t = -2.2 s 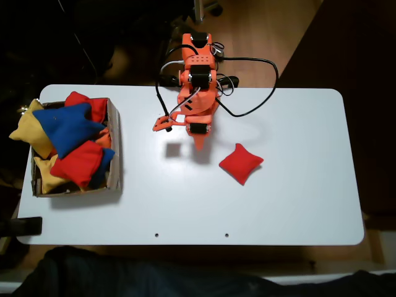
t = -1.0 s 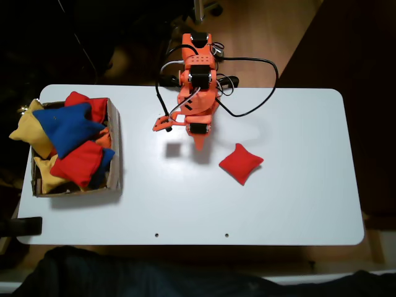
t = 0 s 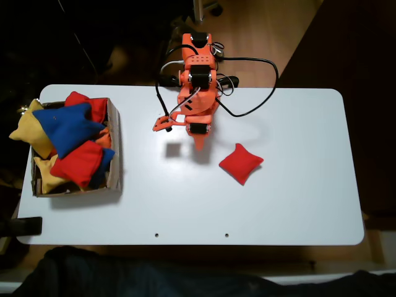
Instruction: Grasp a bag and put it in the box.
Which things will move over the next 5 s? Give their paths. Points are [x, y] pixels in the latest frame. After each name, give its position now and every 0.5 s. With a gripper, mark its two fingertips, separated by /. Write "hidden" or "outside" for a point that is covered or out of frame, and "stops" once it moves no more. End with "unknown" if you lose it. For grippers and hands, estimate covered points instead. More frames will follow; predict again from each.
gripper: [200, 150]/[200, 150] [200, 150]/[200, 150] [201, 150]/[201, 150] [200, 151]/[200, 151] [201, 158]/[201, 158] [207, 159]/[207, 159] [217, 157]/[217, 157] [236, 162]/[236, 162] [244, 166]/[245, 167] [243, 166]/[254, 173] [240, 155]/[260, 164]

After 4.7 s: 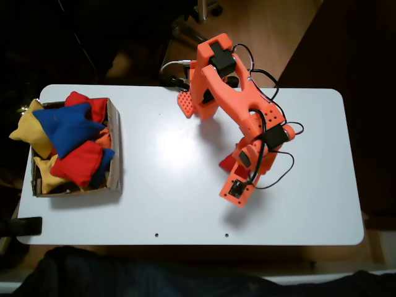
red bean bag: [241, 164] [241, 164] [241, 164] [242, 165] [240, 164] [238, 164] [235, 166] [221, 166] [166, 150] [99, 134] [62, 134]
gripper: [242, 163]/[259, 172] [238, 153]/[258, 162] [233, 155]/[252, 165] [234, 160]/[251, 171] [235, 161]/[242, 166] [238, 160]/[240, 161] [237, 161]/[239, 163] [224, 157]/[226, 159] [172, 146]/[173, 147] [104, 128]/[103, 129] [71, 132]/[69, 133]

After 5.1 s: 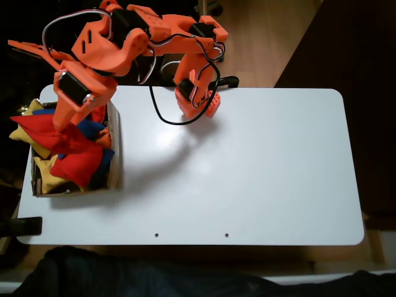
red bean bag: [56, 135] [36, 142] [38, 147] [40, 150] [43, 153] [45, 158] [48, 163] [49, 166] stops
gripper: [64, 132]/[62, 133] [41, 140]/[38, 140] [40, 145]/[37, 146] [46, 149]/[43, 150] [64, 154]/[63, 155] [74, 156]/[64, 167] [81, 154]/[69, 170] [89, 157]/[71, 176] [107, 160]/[88, 178] [157, 157]/[151, 178] [188, 152]/[188, 163]

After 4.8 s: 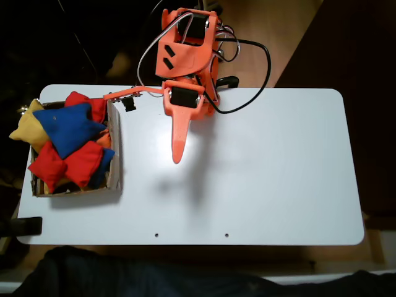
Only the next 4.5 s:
gripper: [176, 154]/[174, 169] [207, 152]/[210, 155] [212, 151]/[212, 152] [206, 159]/[206, 159] [205, 160]/[205, 160] [204, 155]/[204, 155] [204, 149]/[204, 150] stops

